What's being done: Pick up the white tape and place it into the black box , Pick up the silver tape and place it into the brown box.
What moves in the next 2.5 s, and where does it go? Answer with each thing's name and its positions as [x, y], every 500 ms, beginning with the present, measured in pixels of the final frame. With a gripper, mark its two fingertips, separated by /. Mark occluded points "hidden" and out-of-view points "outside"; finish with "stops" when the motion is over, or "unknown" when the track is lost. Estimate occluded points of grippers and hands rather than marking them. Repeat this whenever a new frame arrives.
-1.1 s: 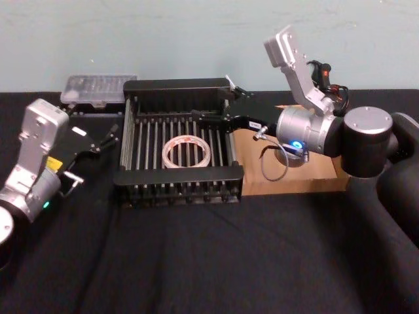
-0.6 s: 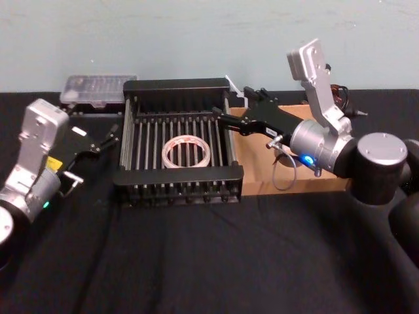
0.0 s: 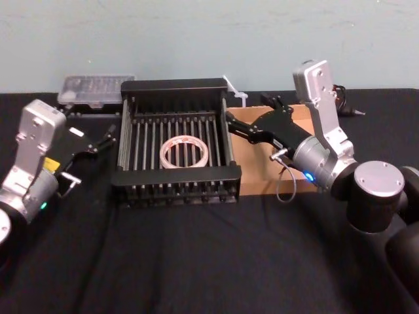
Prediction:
robot's right gripper: [231, 113]/[265, 98] [260, 117]/[297, 105] [268, 126]/[306, 114] stops

